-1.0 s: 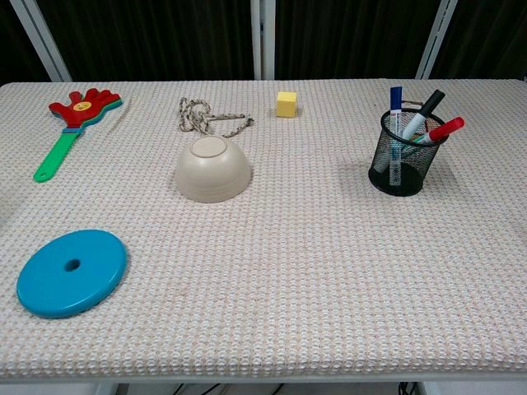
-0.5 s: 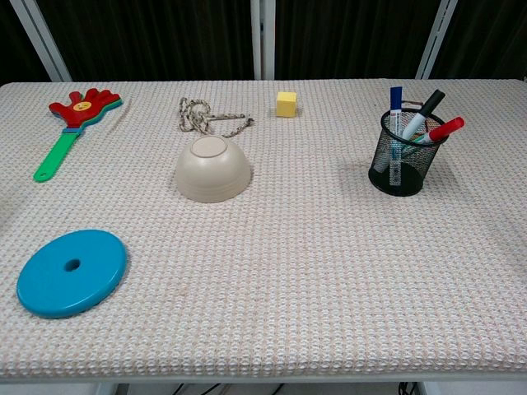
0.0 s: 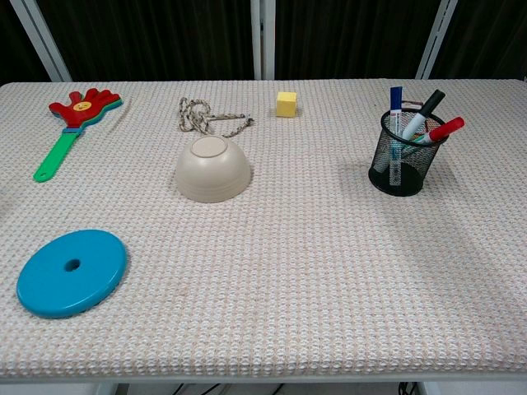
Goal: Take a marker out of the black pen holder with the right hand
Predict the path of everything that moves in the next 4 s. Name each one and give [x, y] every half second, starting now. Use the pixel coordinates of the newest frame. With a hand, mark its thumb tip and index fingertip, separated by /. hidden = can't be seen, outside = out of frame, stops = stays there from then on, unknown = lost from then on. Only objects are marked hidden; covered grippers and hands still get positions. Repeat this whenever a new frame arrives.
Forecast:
red-capped marker: [427, 138] [427, 138] [427, 138] [427, 138] [427, 137] [436, 119] [445, 83] [387, 119] [365, 151]
black-capped marker: [410, 130] [410, 130] [410, 130] [410, 130] [409, 129] [403, 125] [399, 124] [411, 136] [411, 136]
right robot hand: outside [468, 151]/[442, 97] [455, 139]/[436, 108] [449, 135]/[437, 117] [448, 135]/[442, 122] [455, 114]/[452, 100] [466, 77]/[462, 60] [413, 110]/[406, 95] [385, 143]/[380, 129]

